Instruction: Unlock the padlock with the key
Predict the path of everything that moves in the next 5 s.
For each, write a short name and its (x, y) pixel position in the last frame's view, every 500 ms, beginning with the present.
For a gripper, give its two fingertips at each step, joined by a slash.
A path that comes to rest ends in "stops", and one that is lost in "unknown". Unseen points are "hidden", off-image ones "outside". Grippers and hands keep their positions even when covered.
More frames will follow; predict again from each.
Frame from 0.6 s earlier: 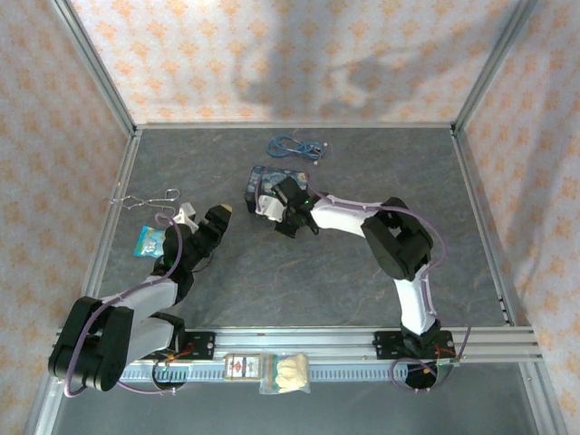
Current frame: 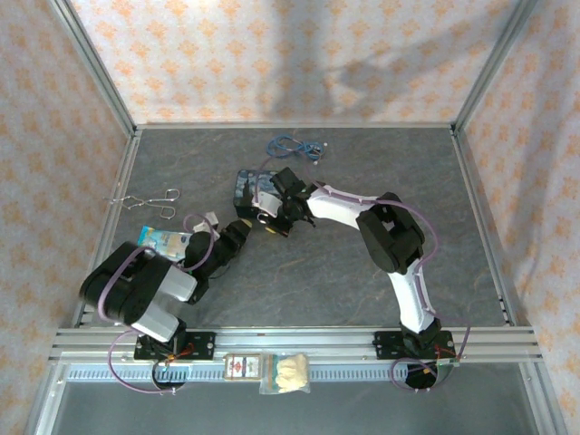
blue Starry Night lock box: (265, 196) (262, 197) (260, 198) (256, 198) (253, 200) (253, 200) (256, 201) stops
keys on a ring: (263, 220) (262, 222) (261, 225) (262, 226) (263, 230) (262, 231) (255, 231) (248, 236) (277, 238) (305, 241) (327, 241)
robot's left gripper: (246, 229)/(249, 223) (255, 222)/(257, 217) (255, 224)/(257, 219) (257, 219)/(257, 219) (258, 223)/(258, 223) (257, 224)/(257, 224) (245, 224)/(245, 224) (234, 229)/(234, 229) (253, 214)/(253, 214) (300, 222)/(300, 222) (328, 226)/(329, 226)
robot's right gripper: (270, 226)/(270, 226) (268, 228)/(268, 228) (266, 231)/(266, 230) (266, 237)/(271, 229) (271, 210)/(296, 200) (264, 192)/(291, 192) (272, 195)/(299, 202) (276, 192)/(302, 199) (279, 180)/(308, 183) (339, 181)/(370, 188) (376, 194)/(404, 208)

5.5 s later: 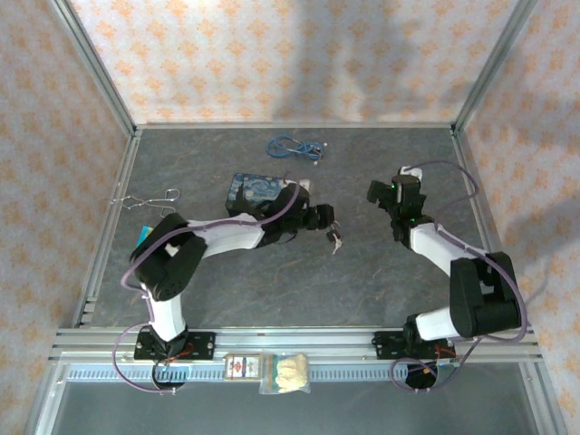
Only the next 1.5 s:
robot's left gripper: (310, 214)/(330, 212) (205, 172)/(234, 165) (148, 206)/(180, 192) (153, 214)/(185, 202)
robot's right gripper: (379, 186)/(409, 194) (382, 179)/(413, 183) (384, 196)/(414, 200) (391, 200)/(421, 206)

